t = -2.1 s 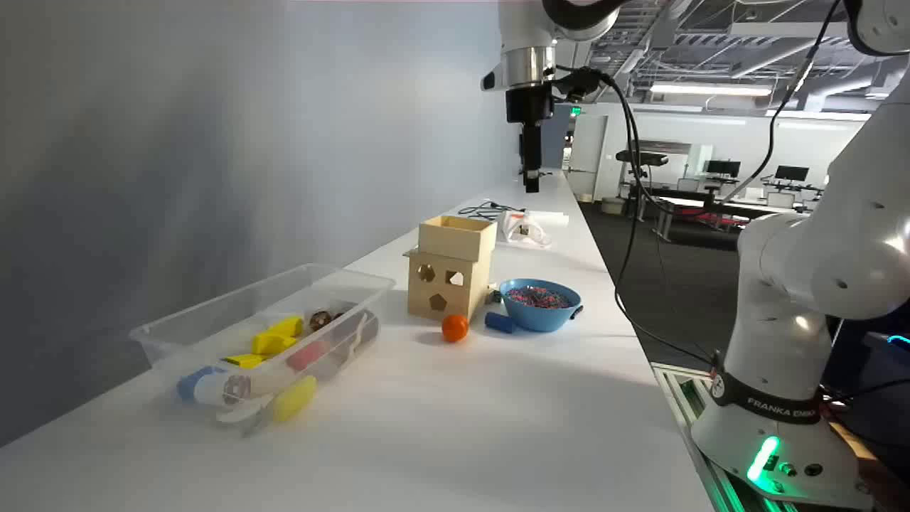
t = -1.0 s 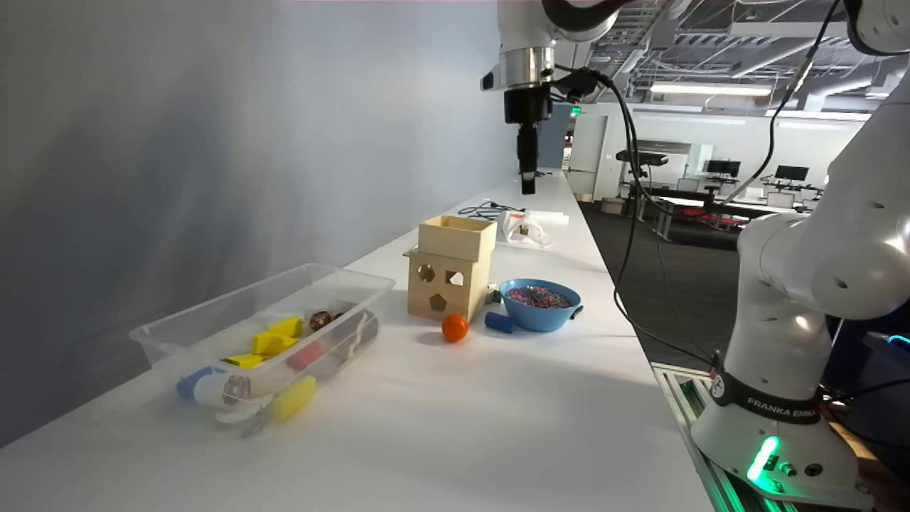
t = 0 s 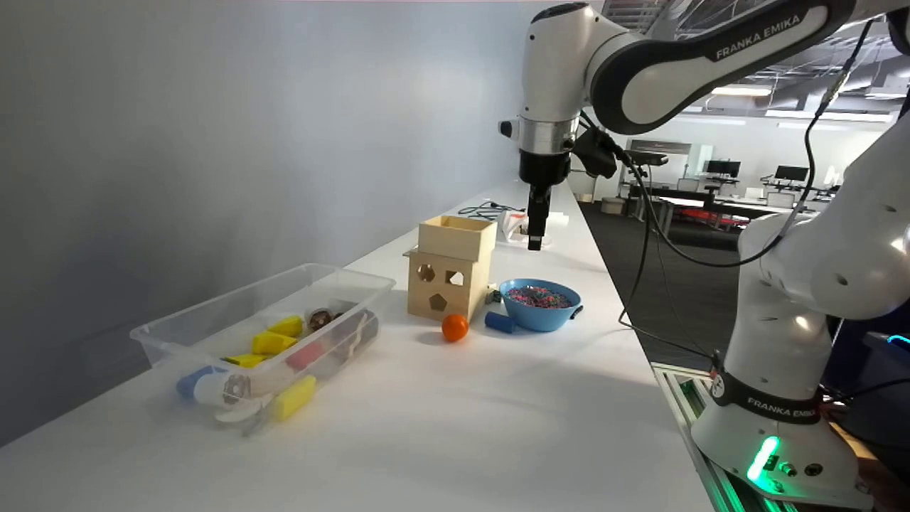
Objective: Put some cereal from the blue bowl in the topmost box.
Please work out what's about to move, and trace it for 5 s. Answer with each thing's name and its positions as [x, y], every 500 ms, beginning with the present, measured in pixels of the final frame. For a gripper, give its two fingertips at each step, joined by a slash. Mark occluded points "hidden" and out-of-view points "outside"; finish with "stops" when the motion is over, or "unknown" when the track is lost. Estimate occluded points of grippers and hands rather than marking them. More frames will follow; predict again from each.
gripper: [536, 221]/[532, 247] [536, 236]/[537, 264] [540, 256]/[540, 292] [526, 265]/[526, 302] [530, 270]/[528, 308] [530, 271]/[529, 309] [523, 266]/[521, 305] [523, 271]/[519, 304] [523, 281]/[522, 295] [529, 280]/[528, 293] [530, 284]/[530, 286]

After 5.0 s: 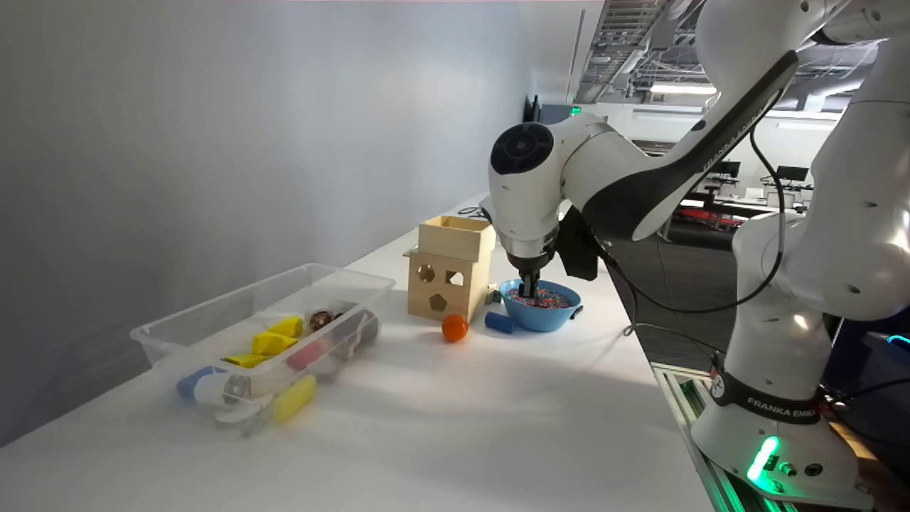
metal spoon: [530, 296] [530, 292] [531, 289] [533, 287] [538, 288] [540, 291] [547, 293] [550, 293] [544, 290] hidden hidden
gripper: [530, 284]/[530, 286] [529, 280]/[528, 282] [530, 272]/[530, 274] [530, 271]/[529, 273] [536, 276]/[535, 278] [537, 278]/[537, 280] [545, 271]/[545, 273] [549, 266]/[549, 268] [539, 259]/[539, 261] [531, 250]/[531, 252] [525, 234]/[525, 236]

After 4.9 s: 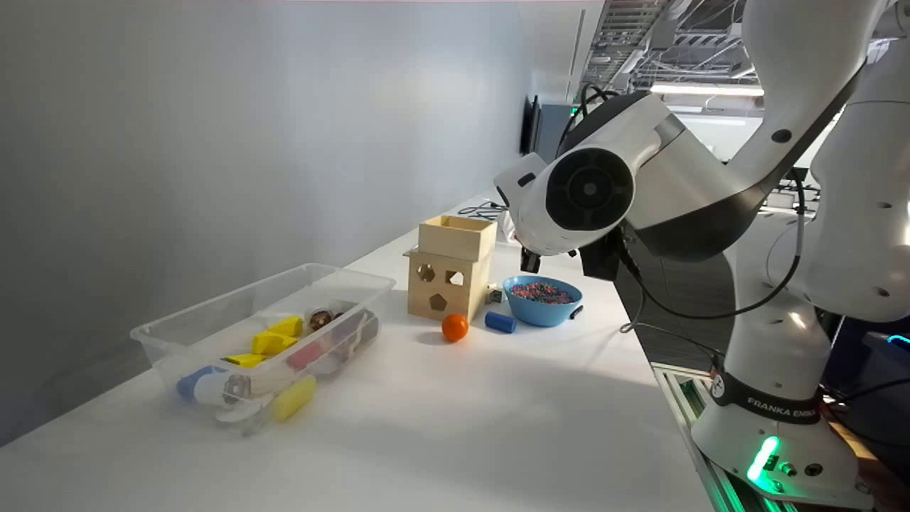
metal spoon: hidden hidden hidden hidden hidden hidden hidden [489, 217] [465, 213] [458, 213] [451, 206]
gripper: [526, 236]/[525, 239] [523, 225]/[522, 228] [518, 217]/[517, 219] [513, 205]/[513, 208] [510, 200]/[510, 202] [510, 200]/[510, 203] [509, 202]/[508, 205] [491, 197]/[491, 199] [469, 193]/[468, 195] [458, 198]/[457, 200] [463, 180]/[462, 182]

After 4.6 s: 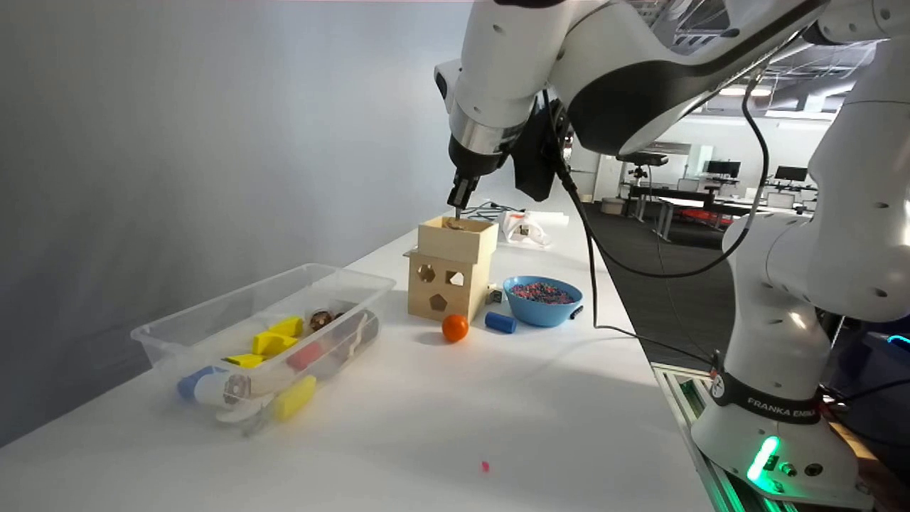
metal spoon: [456, 213] [449, 205] [442, 196] [446, 184] [463, 171] [495, 175] [538, 200] [565, 233] [553, 269] [543, 280] [540, 281]
small pink cereal piece: [485, 466] [486, 484] [486, 502] stops
gripper: [459, 197]/[458, 199] [464, 174]/[463, 176] [451, 168]/[450, 169] [457, 154]/[455, 155] [470, 138]/[469, 139] [519, 126]/[517, 128] [556, 152]/[555, 154] [575, 213]/[575, 215] [556, 251]/[556, 253] [545, 257]/[545, 259] [543, 262]/[543, 263]

